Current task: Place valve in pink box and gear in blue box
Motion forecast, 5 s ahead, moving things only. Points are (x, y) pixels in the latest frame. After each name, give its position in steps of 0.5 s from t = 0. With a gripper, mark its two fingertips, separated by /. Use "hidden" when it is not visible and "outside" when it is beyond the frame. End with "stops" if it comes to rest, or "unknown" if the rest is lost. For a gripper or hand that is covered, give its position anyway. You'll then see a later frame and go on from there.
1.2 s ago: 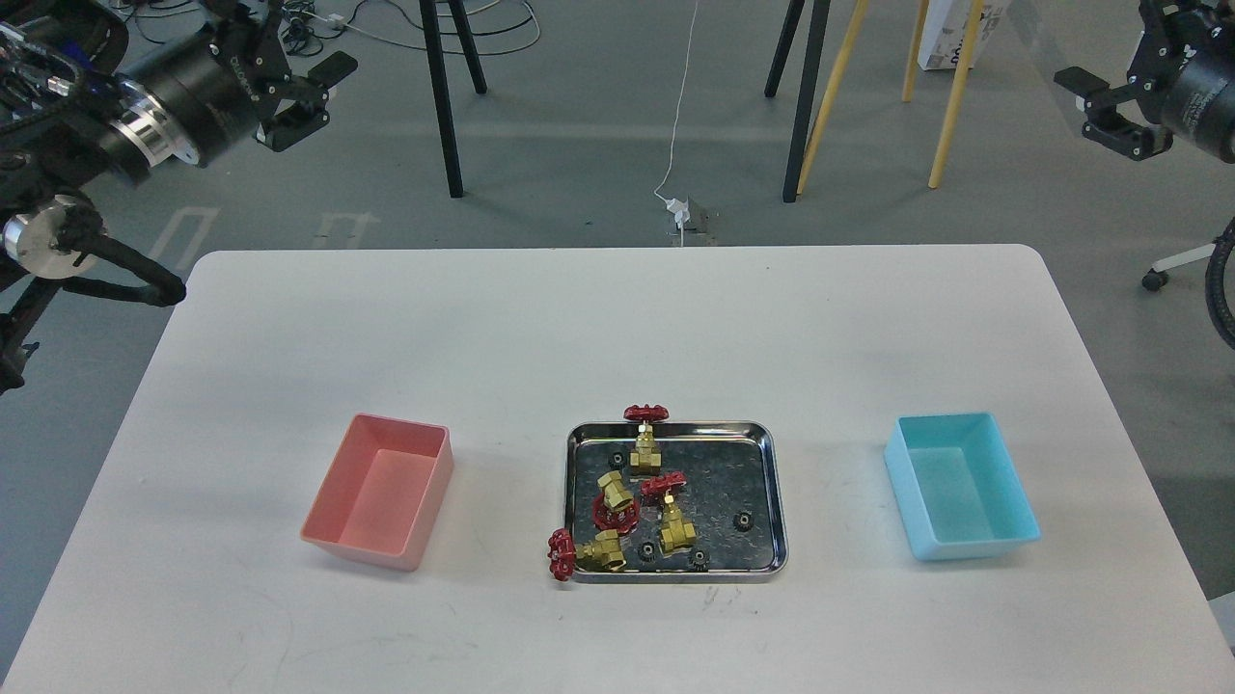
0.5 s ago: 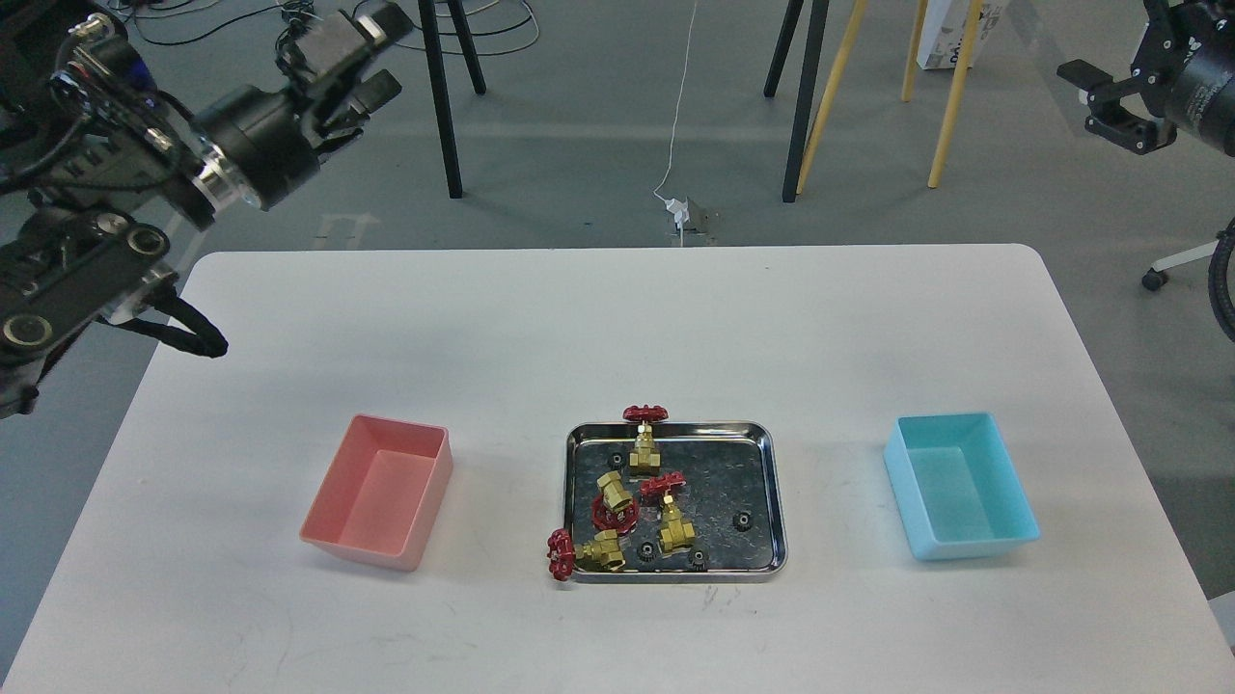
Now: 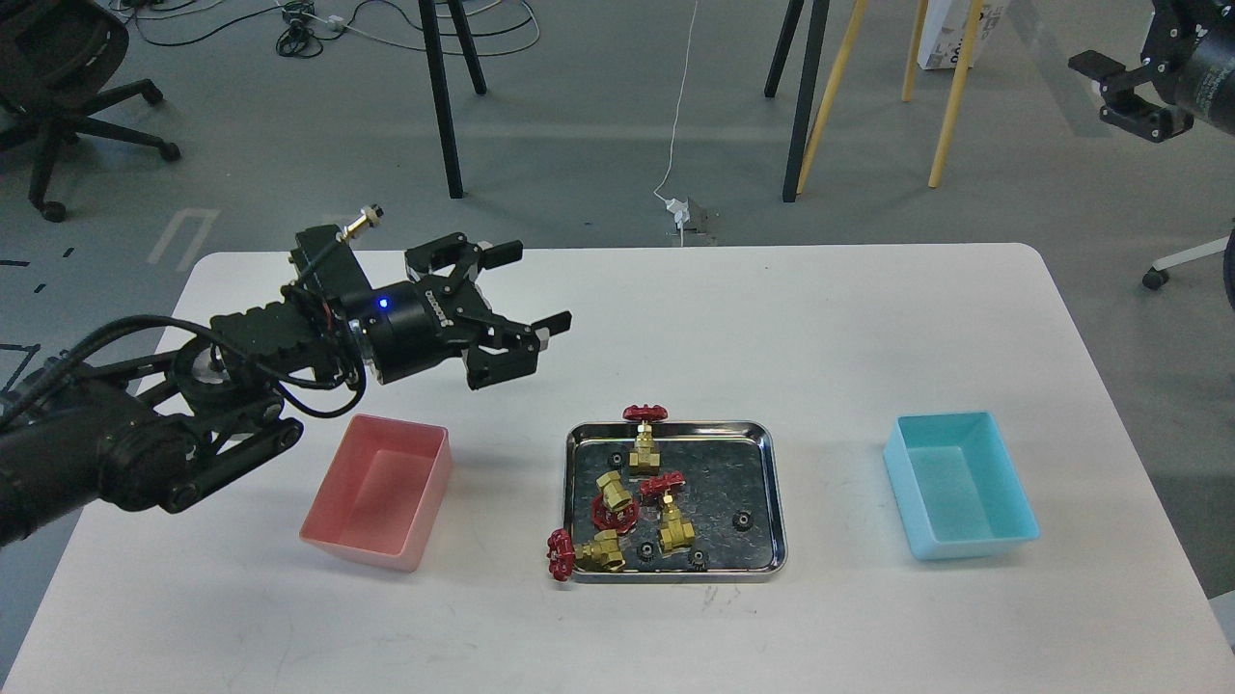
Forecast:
brass valve with red handwheel: (616, 501) (616, 501) (616, 501) (615, 500) (602, 461) (537, 419) (413, 459) (382, 474) (398, 486) stops
robot's left gripper: (554, 293)/(505, 237) (582, 461)/(553, 387) (630, 521)/(604, 447) (625, 504)/(609, 460) (614, 481)/(612, 475) (500, 366)/(496, 361) (352, 438)/(347, 433) (375, 458)/(323, 423) (201, 166)/(183, 220) outside outside
robot's right gripper: outside/(1070, 52) outside/(1091, 43) outside/(1053, 89) (1035, 5)/(1036, 99) (1028, 11)/(1031, 102) outside/(1039, 91) outside/(1010, 65) outside/(966, 66) (820, 91)/(860, 149) (723, 432)/(767, 380) (728, 536)/(754, 468)

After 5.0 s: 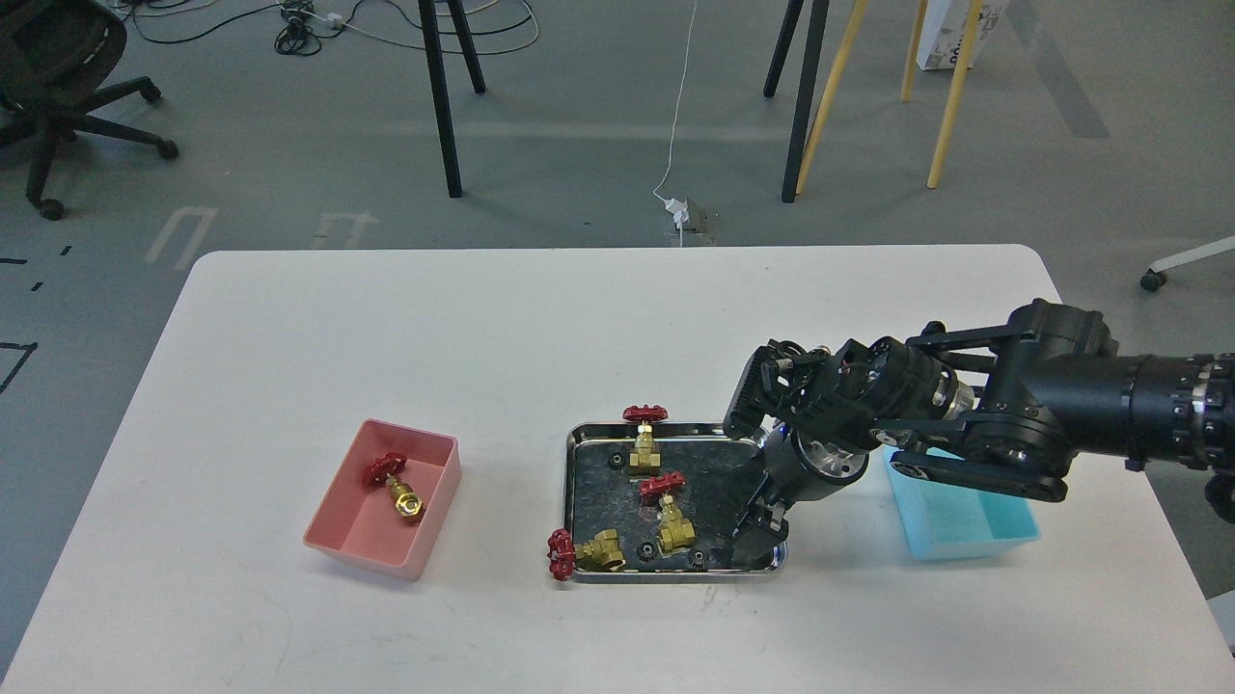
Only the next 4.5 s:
small black gear: hidden hidden hidden hidden hidden (748, 532) (871, 495) (971, 470) hidden hidden
small black gear: (699, 559) (699, 558) (700, 551) (702, 539) (700, 534) stops
robot's right gripper: (729, 536)/(754, 468) (705, 553)/(726, 491) (716, 554)/(733, 501) (733, 545)/(746, 504) (731, 531)/(739, 508) (717, 493)/(720, 485) (862, 382)/(869, 376) (957, 476)/(999, 446) (912, 364)/(967, 349) outside/(1070, 8)

